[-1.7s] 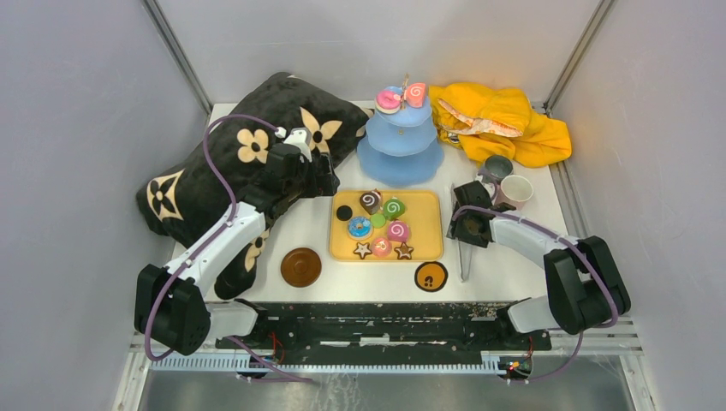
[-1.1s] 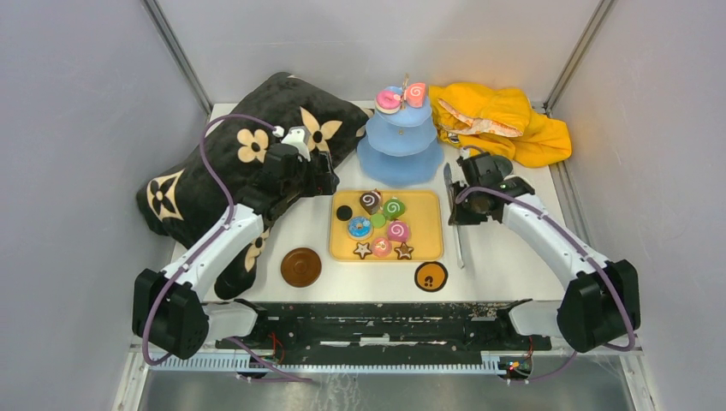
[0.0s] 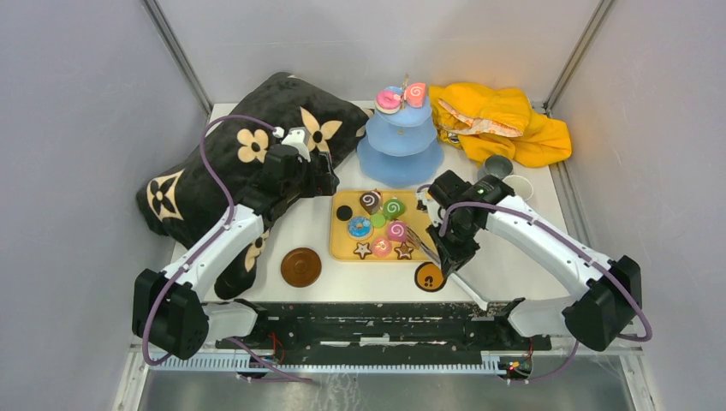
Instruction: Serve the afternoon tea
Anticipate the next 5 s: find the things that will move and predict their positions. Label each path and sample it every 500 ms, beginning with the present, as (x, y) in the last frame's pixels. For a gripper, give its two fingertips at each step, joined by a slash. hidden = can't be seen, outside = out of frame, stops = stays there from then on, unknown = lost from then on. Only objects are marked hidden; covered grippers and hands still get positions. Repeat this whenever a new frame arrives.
metal serving tongs: (445, 267) (444, 267) (445, 265) (454, 261) (455, 271) (444, 269) (445, 267) (446, 265) (446, 263) (449, 252) (450, 243)
brown star cookie: (404, 251) (409, 248) (417, 244) (426, 237) (424, 234) (419, 231) (419, 229) (418, 228) (418, 226) (420, 220) (423, 212)
robot's right gripper: (446, 274)/(447, 273) (433, 276)/(434, 275) (448, 270)/(450, 269) (454, 265)/(456, 264) (458, 282)/(460, 281) (440, 273)/(442, 272) (445, 272)/(454, 269) (445, 273)/(457, 269) (445, 272)/(455, 268) (448, 256)/(458, 252) (448, 252)/(458, 248)

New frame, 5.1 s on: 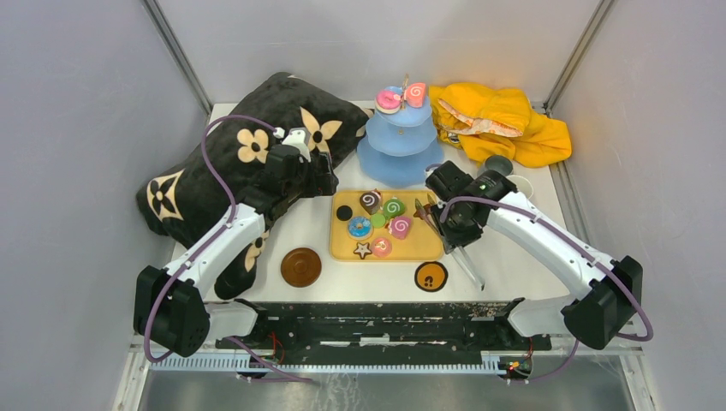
metal serving tongs: (450, 242) (446, 214) (429, 204) (422, 201) (417, 199) (419, 204) (424, 212) (425, 212) (432, 208) (439, 239) (441, 265)
brown star cookie: (423, 211) (425, 181) (413, 173) (406, 170) (400, 168) (401, 171) (405, 173) stops
robot's right gripper: (448, 249)/(459, 245) (442, 220)/(452, 219) (428, 207)/(437, 206) (418, 204)/(427, 202) (413, 201)/(422, 200) (415, 209)/(424, 208) (419, 216)/(428, 215) (422, 219)/(429, 218) (429, 213)/(434, 213) (440, 260)/(445, 258) (439, 273)/(446, 270)

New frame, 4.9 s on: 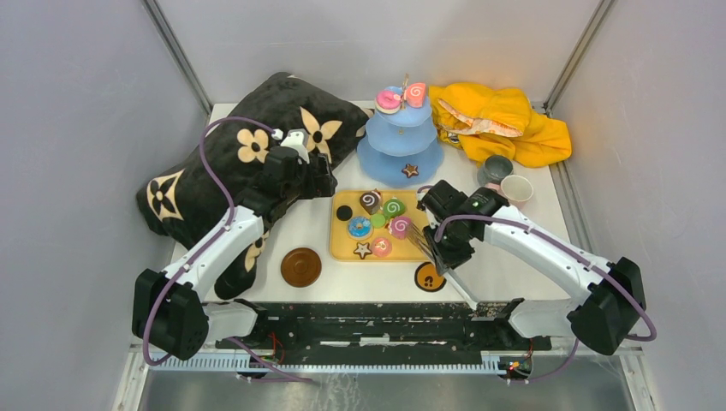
metal serving tongs: (441, 265) (438, 265) (439, 262) (442, 255) (445, 244) (446, 212) (442, 190) (435, 177) (429, 166) (428, 168) (431, 173)
magenta swirl cake: (400, 227) (400, 227) (404, 223) (410, 217) (417, 206) (425, 173) hidden hidden hidden hidden hidden
robot's right gripper: (439, 273)/(446, 270) (435, 276)/(446, 271) (428, 270)/(439, 265) (435, 260)/(435, 260) (454, 251)/(456, 250) (449, 209)/(452, 209) (445, 197)/(449, 197) (433, 180)/(436, 180) (425, 172)/(429, 171) (422, 174)/(429, 173) (421, 177)/(433, 175)

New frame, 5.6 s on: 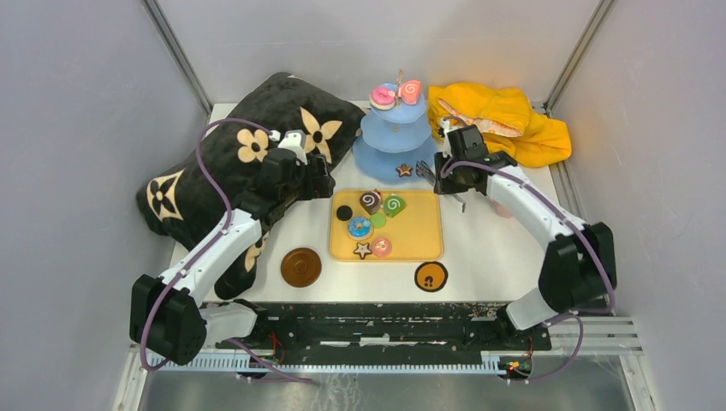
metal serving tongs: (441, 185) (438, 209) (420, 224) (423, 229) (440, 231) (436, 235) (426, 231) (428, 231) (423, 225) (413, 215) (400, 196)
green swirl cake: (394, 205) (394, 205) (394, 205) (401, 203) (403, 202) (403, 202) (400, 200) (402, 200) (397, 193) (388, 181) (381, 161)
robot's right gripper: (437, 189)/(444, 189) (428, 227)/(436, 225) (419, 237)/(426, 235) (413, 231)/(419, 229) (440, 237)/(448, 236) (431, 244)/(442, 241) (420, 237)/(432, 234) (424, 234)/(429, 233) (433, 235)/(439, 234) (412, 219)/(417, 218) (398, 198)/(403, 198)

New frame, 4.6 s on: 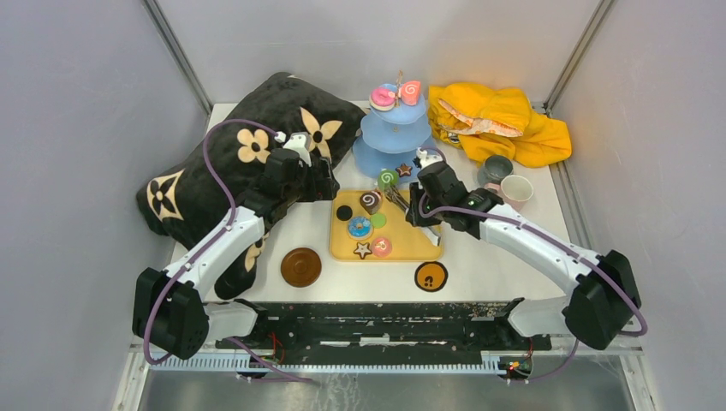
metal serving tongs: (412, 213) (398, 193) (389, 187) (389, 187) (395, 192) (409, 214) (406, 228) (400, 226) (398, 224) (421, 220) (451, 202)
green swirl cake: (387, 179) (380, 158) (374, 154) stops
chocolate swirl cake: (370, 201) (370, 201) (370, 201) (370, 201) (370, 201) (370, 201) (370, 201) (370, 200) (370, 197) (391, 188) (431, 172)
robot's right gripper: (410, 217)/(415, 216) (396, 197)/(401, 197) (387, 189)/(392, 189) (382, 186)/(393, 185) (388, 189)/(399, 188) (407, 224)/(417, 221) (403, 236)/(414, 232) (396, 234)/(409, 231) (401, 229)/(402, 229) (418, 229)/(421, 228) (452, 210)/(456, 210)

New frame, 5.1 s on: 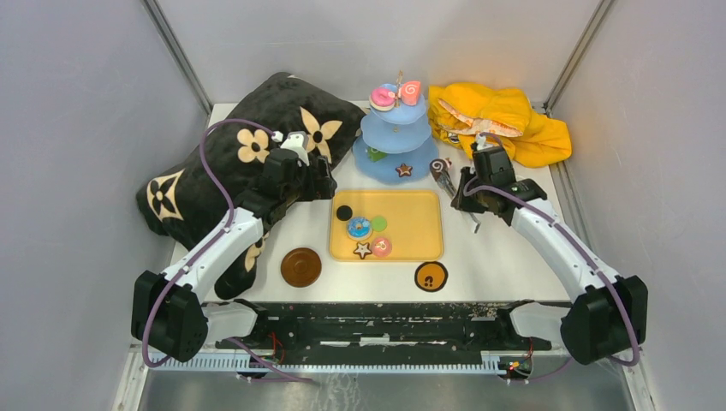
metal serving tongs: (457, 199) (444, 179) (435, 176) (435, 178) (442, 181) (441, 217) (428, 248) (426, 254) (425, 260) (420, 258) (416, 257)
chocolate swirl cake: (439, 168) (427, 154) (418, 152) stops
robot's right gripper: (455, 204)/(459, 204) (443, 180)/(447, 181) (434, 181)/(438, 182) (431, 183)/(441, 185) (438, 181)/(447, 183) (432, 225)/(441, 224) (423, 255)/(433, 250) (423, 269)/(433, 261) (421, 267)/(432, 259) (416, 267)/(427, 258) (413, 263)/(423, 255)

